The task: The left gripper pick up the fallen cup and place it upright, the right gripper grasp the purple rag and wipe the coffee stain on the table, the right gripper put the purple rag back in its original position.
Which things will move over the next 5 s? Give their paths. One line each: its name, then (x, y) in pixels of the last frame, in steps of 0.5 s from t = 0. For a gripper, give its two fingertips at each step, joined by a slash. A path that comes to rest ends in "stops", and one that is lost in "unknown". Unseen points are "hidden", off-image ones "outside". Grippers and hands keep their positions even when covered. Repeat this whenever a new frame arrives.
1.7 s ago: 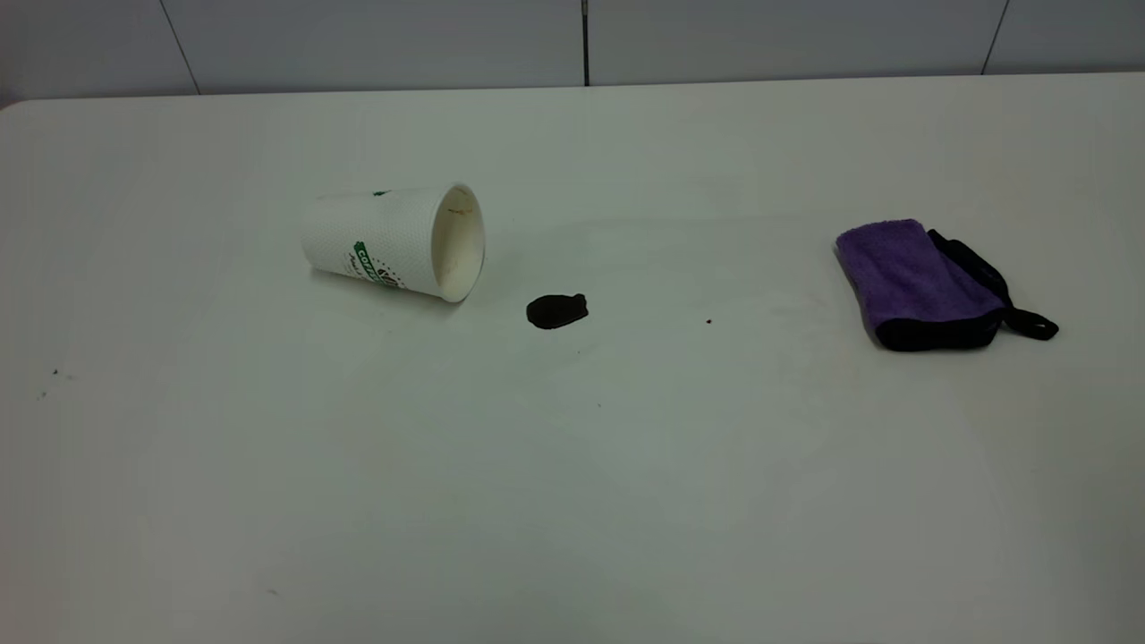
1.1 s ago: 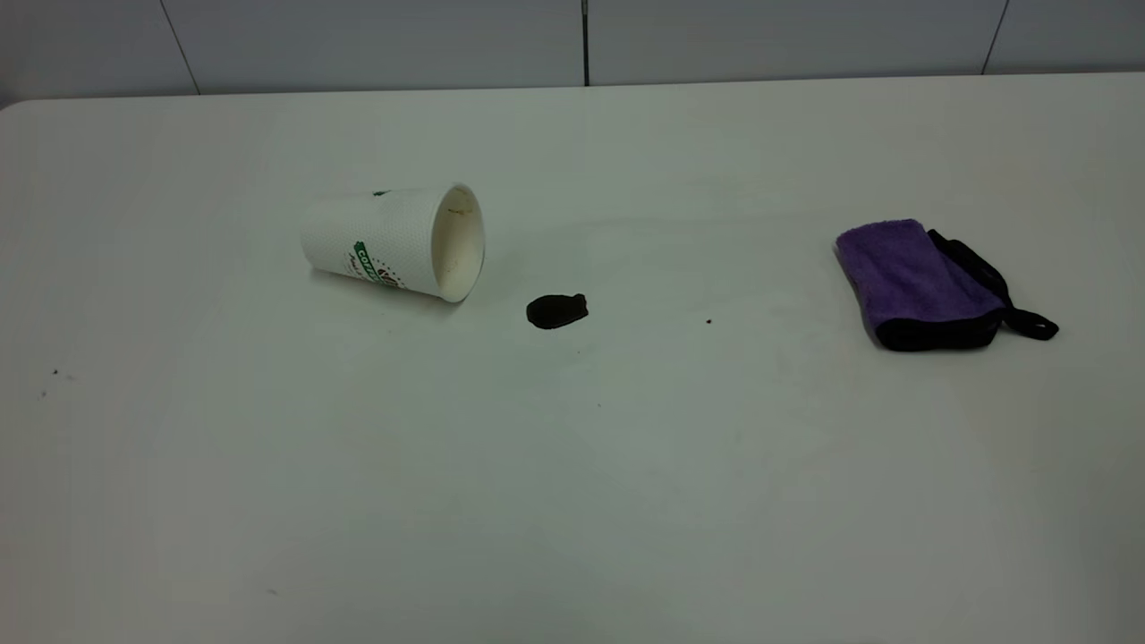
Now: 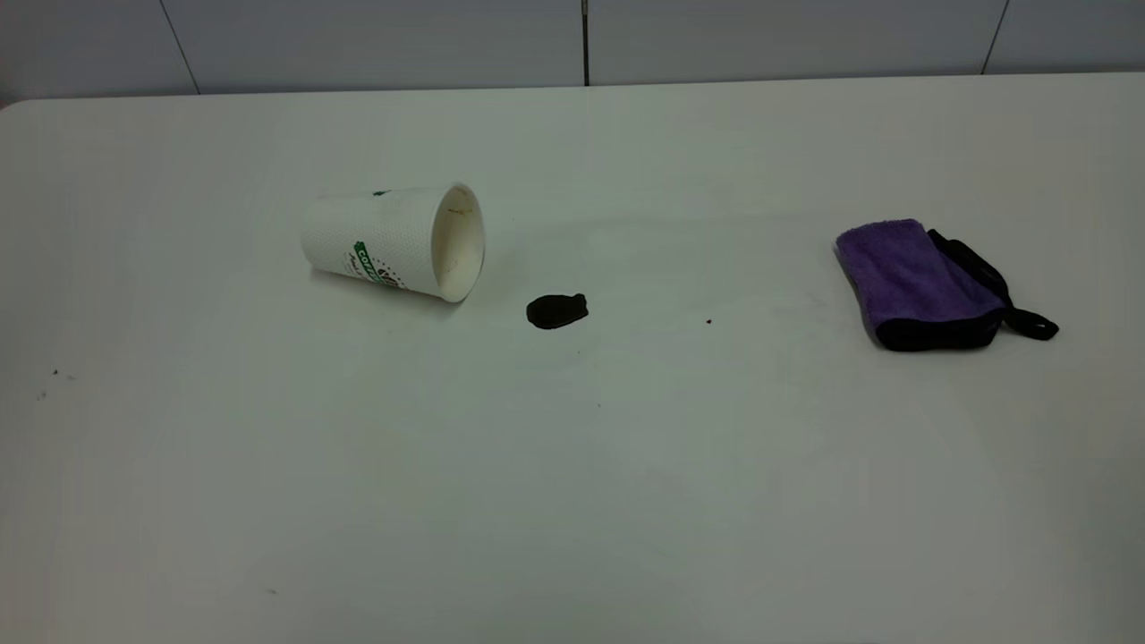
white paper coffee cup: (394, 241) (394, 241) (394, 241) (394, 241) (379, 179) (361, 102) (352, 77) (357, 148) (353, 188) stops
robot's left gripper: outside outside (332, 45)/(419, 114) (387, 141)/(452, 210) (379, 165)/(413, 211) (343, 32)/(344, 33) outside (295, 126)/(299, 126) (269, 125)/(332, 127) outside outside

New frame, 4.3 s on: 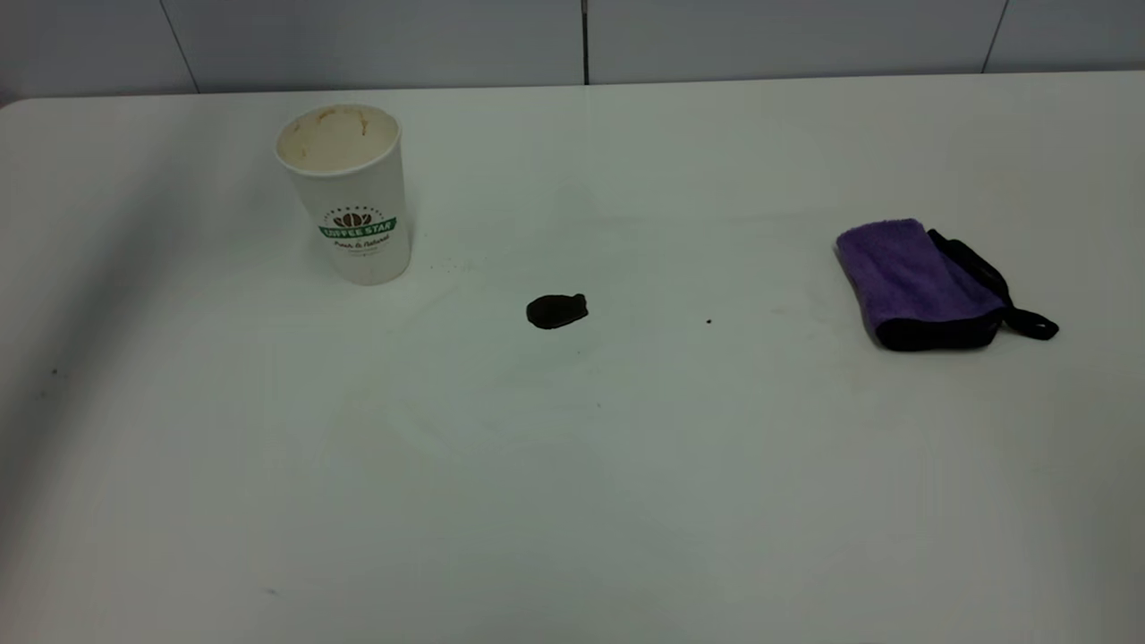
robot's right gripper: outside outside outside outside outside outside outside outside outside outside (1018, 147)/(1123, 127)

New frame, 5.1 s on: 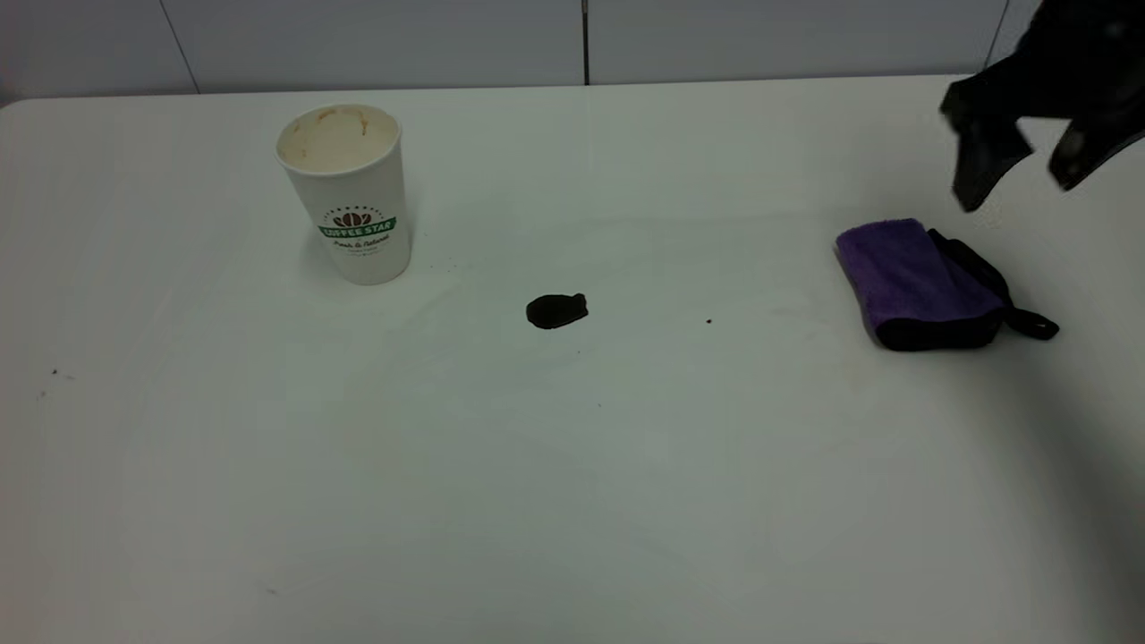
purple rag with black trim: (928, 288) (928, 288) (919, 292) (803, 290) (687, 289) (597, 306) (545, 321) (595, 289) (567, 292) (695, 268) (852, 242)
robot's right gripper: (971, 193)/(1068, 173) (892, 267)/(972, 245) (888, 298)/(940, 282) (880, 283)/(887, 281) (670, 195)/(677, 193) (579, 292)/(585, 290) (514, 303)/(521, 302) (566, 269)/(572, 268) (562, 288)/(568, 287) (654, 245)/(660, 243) (864, 239)/(876, 239)

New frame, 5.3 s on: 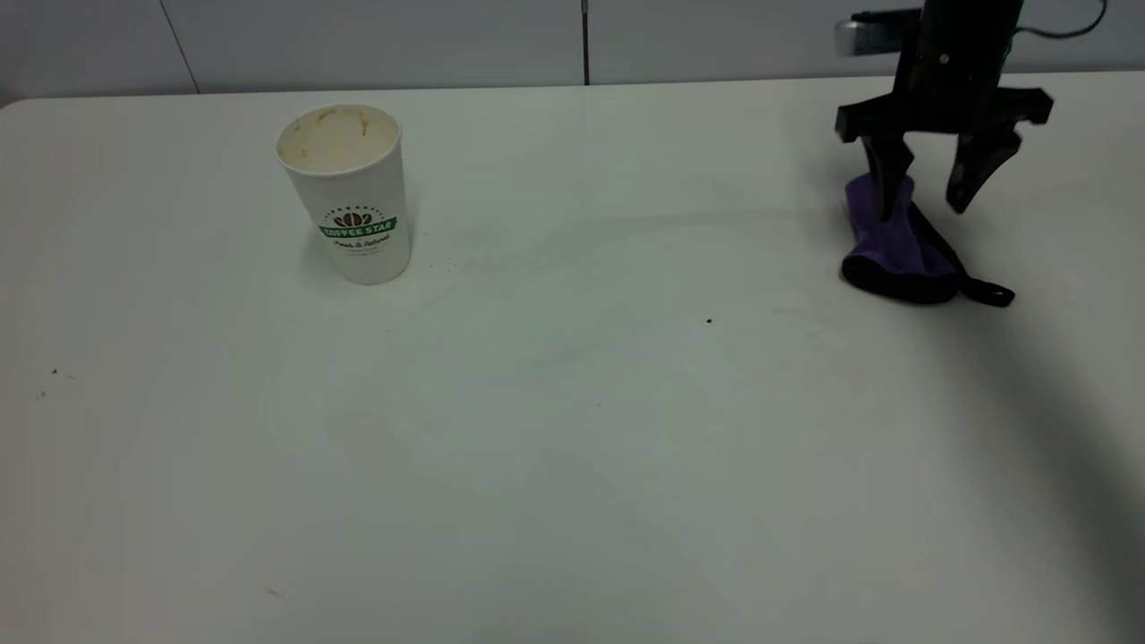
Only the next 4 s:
robot's right gripper: (880, 203)/(952, 196) outside outside outside outside outside outside outside outside

